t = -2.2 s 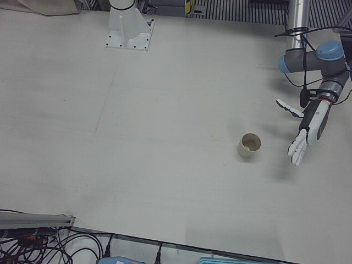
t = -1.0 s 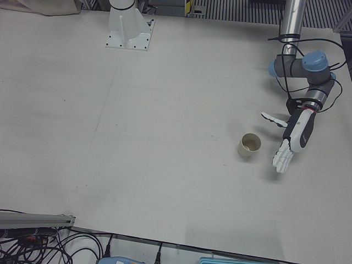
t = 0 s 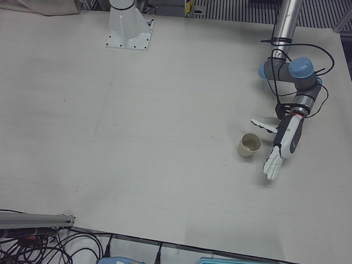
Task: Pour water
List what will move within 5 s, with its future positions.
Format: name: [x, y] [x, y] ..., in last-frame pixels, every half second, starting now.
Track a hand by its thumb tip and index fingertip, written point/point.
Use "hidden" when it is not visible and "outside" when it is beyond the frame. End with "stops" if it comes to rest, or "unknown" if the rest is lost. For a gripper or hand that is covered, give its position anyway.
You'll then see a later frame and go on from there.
beige cup: [249, 145] [246, 145] [244, 144] [242, 144] [240, 144] [233, 142] [228, 141] stops
right robot hand: [251, 120]/[264, 172] [240, 120]/[247, 170] [235, 125]/[240, 164] [232, 131]/[235, 158] [228, 135]/[229, 152] [222, 132]/[222, 150] [217, 131]/[217, 148] stops

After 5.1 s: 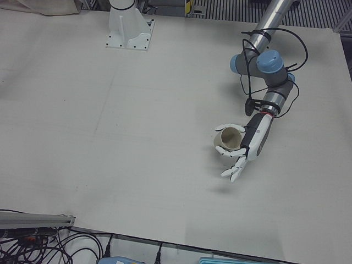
beige cup: [228, 139] [203, 127] [179, 116] [146, 103] [90, 84] [82, 82] [77, 80] [77, 81] [113, 93] [166, 108] [213, 120]
right robot hand: [216, 129]/[216, 147] [197, 117]/[190, 135] [178, 105]/[164, 124] [148, 92]/[130, 110] [93, 75]/[76, 93] [85, 72]/[68, 90] [81, 71]/[63, 89] [82, 71]/[62, 89] [116, 83]/[97, 100] [164, 99]/[151, 115] [206, 112]/[200, 127]

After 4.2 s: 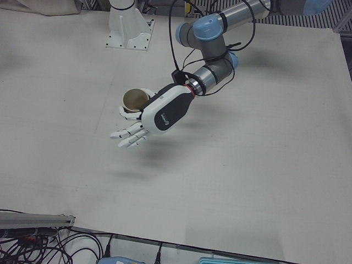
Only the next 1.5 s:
beige cup: [136, 101] [184, 113] [231, 124] [260, 132]
right robot hand: [138, 90]/[120, 108] [180, 104]/[169, 120] [222, 118]/[219, 132] [248, 127]/[248, 140]

